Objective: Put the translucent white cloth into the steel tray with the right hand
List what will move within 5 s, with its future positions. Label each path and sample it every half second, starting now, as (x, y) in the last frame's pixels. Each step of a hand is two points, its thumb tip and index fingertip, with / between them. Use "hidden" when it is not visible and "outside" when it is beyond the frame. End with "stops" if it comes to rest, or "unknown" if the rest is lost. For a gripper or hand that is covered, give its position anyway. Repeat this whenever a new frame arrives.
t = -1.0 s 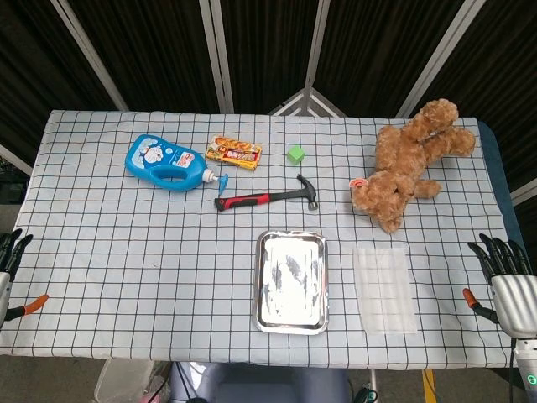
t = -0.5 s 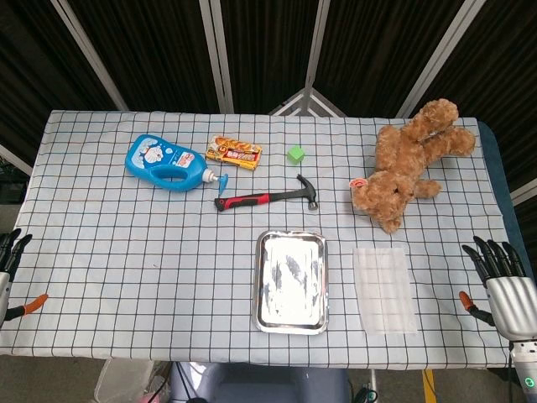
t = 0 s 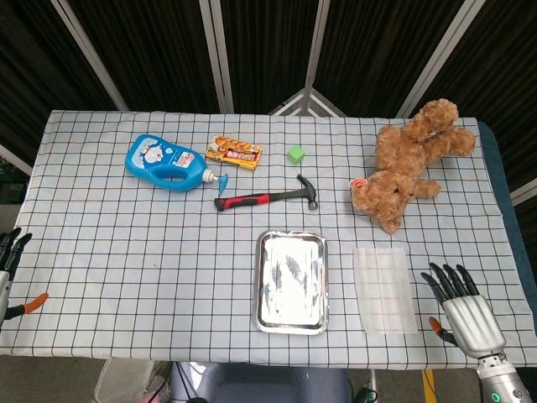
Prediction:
translucent white cloth: (384, 290) (384, 290) (384, 290) (384, 290) (383, 290) (379, 284) (374, 278) (368, 274) (336, 277) (300, 282) (294, 281)
right hand: (431, 318)/(421, 273) (414, 335)/(400, 290) (415, 337)/(401, 292) (415, 336)/(402, 292) (412, 334)/(398, 290) (405, 326)/(394, 295) (391, 317)/(387, 307) (380, 308)/(379, 303) (343, 292)/(341, 287) (309, 296)/(307, 292) (308, 310)/(306, 306)

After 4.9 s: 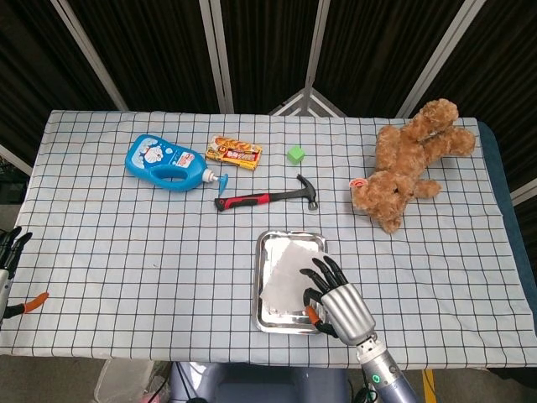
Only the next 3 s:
translucent white cloth: (295, 279) (290, 288) (287, 290) (289, 280) stops
right hand: (308, 307)/(306, 303) (309, 323)/(306, 320) (302, 325)/(300, 322) (308, 311)/(305, 308) (304, 323)/(293, 308) (359, 302)/(347, 269) (393, 290)/(379, 245)

